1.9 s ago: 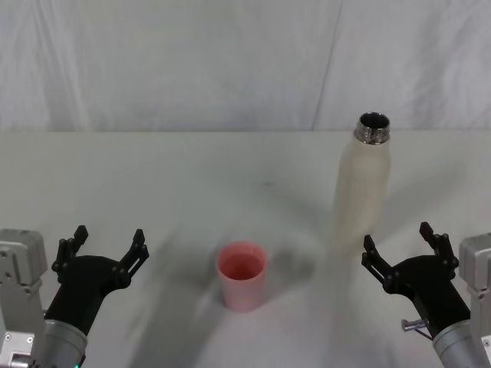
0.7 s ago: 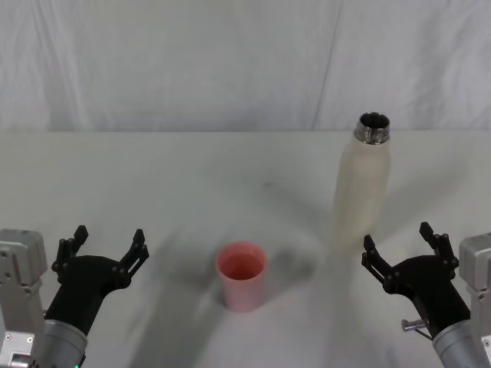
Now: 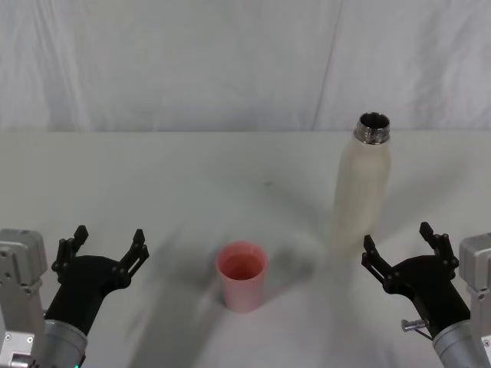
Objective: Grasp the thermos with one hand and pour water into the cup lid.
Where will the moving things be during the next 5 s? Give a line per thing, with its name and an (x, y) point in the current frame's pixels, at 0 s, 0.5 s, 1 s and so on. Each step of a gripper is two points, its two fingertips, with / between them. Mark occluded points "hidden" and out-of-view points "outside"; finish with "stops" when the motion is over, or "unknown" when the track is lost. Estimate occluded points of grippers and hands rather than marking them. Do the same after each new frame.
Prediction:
robot's right gripper: (368, 234)/(420, 223) (368, 234)/(420, 224) (368, 234)/(420, 224) (368, 234)/(420, 223) (367, 232)/(420, 221) (367, 219)/(415, 210) (362, 212)/(408, 204) (353, 211)/(398, 202) (348, 211)/(392, 202) (343, 207)/(386, 199) (337, 202)/(380, 194)

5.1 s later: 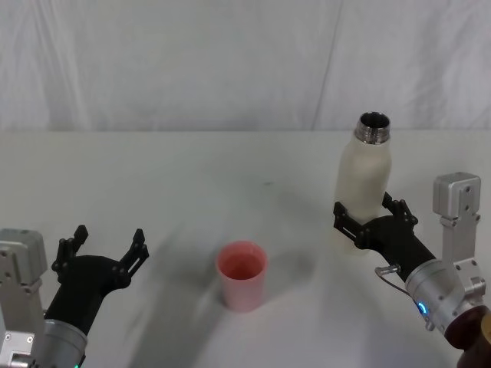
cream thermos bottle: (361, 189) (359, 189) (358, 189) (359, 189) (361, 189) (361, 188) (362, 186) (366, 177) (371, 167) (360, 182) (350, 197)
robot's right gripper: (337, 201)/(380, 193) (333, 197)/(375, 189) (328, 198)/(371, 189) (328, 196)/(371, 187) (330, 196)/(370, 187) (330, 196)/(370, 188) (332, 194)/(373, 185) (339, 186)/(382, 172) (345, 182)/(389, 160) (335, 198)/(377, 166) (336, 206)/(376, 171)

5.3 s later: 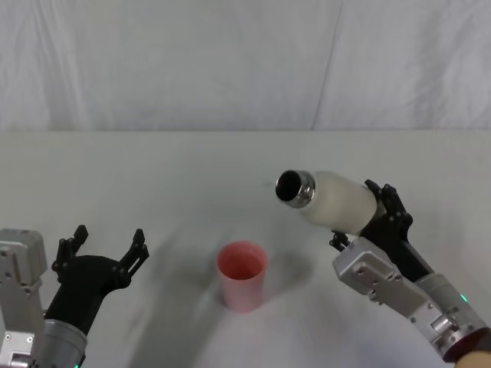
cream thermos bottle: (344, 205) (338, 212) (332, 217) (330, 216) (328, 214) (327, 211) (326, 209) (326, 207) (327, 206) stops
robot's right gripper: (330, 217)/(367, 182) (324, 228)/(358, 191) (324, 227)/(355, 190) (323, 224)/(348, 187) (322, 221)/(342, 184) (322, 215)/(340, 179) (324, 211)/(341, 175) (325, 209)/(341, 173) (326, 208)/(340, 173) stops

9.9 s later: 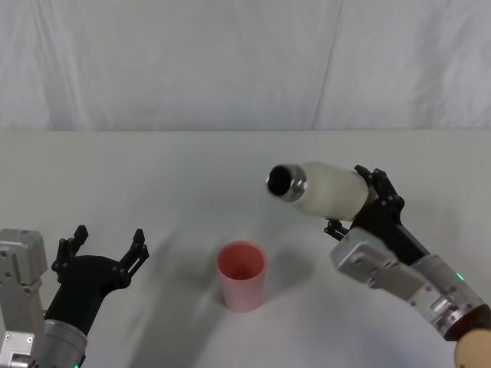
cream thermos bottle: (338, 193) (363, 174) (381, 171) (378, 179) (371, 183) (364, 185) (360, 188) stops
robot's right gripper: (323, 205)/(357, 167) (337, 190)/(381, 162) (350, 186)/(392, 171) (345, 195)/(385, 183) (341, 195)/(380, 183) (333, 196)/(372, 185) (330, 200)/(369, 188) stops

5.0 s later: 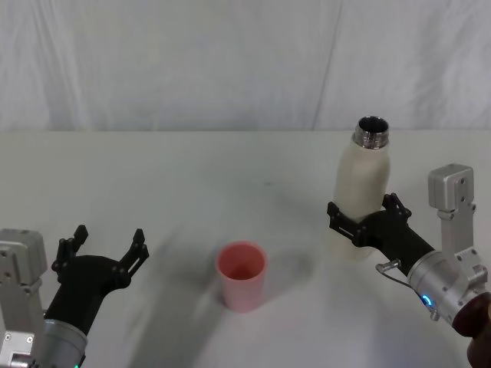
robot's right gripper: (330, 201)/(370, 188) (330, 204)/(371, 189) (334, 204)/(375, 190) (346, 208)/(388, 193) (349, 211)/(392, 197) (352, 218)/(395, 204) (363, 219)/(409, 204) (350, 233)/(397, 214) (336, 245)/(382, 225) (329, 249)/(375, 230) (330, 248)/(375, 229)

